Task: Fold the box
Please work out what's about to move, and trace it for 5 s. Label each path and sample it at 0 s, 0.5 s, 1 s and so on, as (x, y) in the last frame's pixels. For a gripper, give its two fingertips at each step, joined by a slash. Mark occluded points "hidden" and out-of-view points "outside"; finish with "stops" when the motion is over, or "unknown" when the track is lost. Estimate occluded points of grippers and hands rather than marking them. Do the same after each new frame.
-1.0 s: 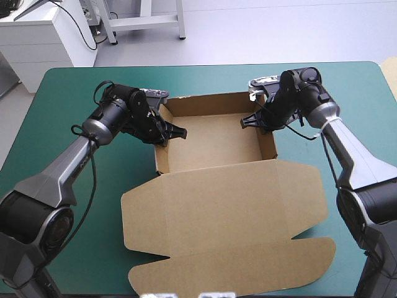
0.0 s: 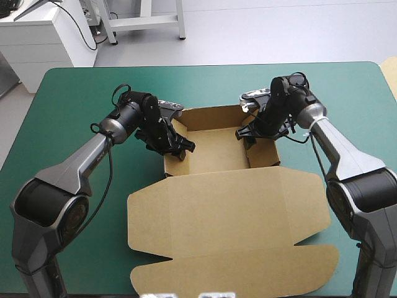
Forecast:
brown cardboard box with open lid: (230, 207) (230, 207) (230, 207) (230, 207) (230, 207) (228, 208) (250, 198) (295, 183) (348, 171) stops
left gripper: (169, 156)/(182, 160) (158, 144)/(172, 144) (147, 132)/(161, 128) (127, 157)/(138, 160) (101, 209)/(106, 227) (89, 230)/(91, 256) (87, 234)/(88, 261) (87, 233)/(87, 259) (83, 229)/(85, 256) stops
right gripper: (249, 147)/(264, 144) (250, 142)/(266, 139) (251, 137)/(267, 133) (252, 137)/(268, 133) (252, 142)/(269, 137) (259, 144)/(268, 142) (280, 133)/(286, 131) (330, 120)/(335, 119) (396, 119)/(396, 120) (388, 118)/(393, 121) (362, 107)/(380, 108)

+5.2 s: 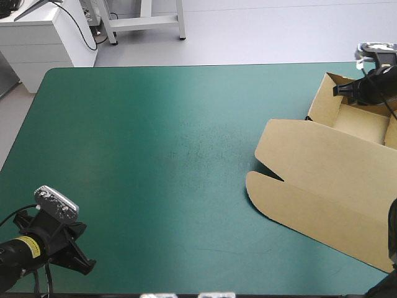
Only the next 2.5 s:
left gripper: (84, 226)/(86, 254) (90, 225)/(90, 252) (104, 224)/(102, 250) (109, 232)/(107, 256) (112, 237)/(109, 261) (113, 245)/(109, 270)
right gripper: (351, 102)/(375, 103) (349, 141)/(375, 138) (337, 183)/(368, 181) (332, 216)/(366, 213) (327, 237)/(364, 234) (326, 238)/(364, 236)

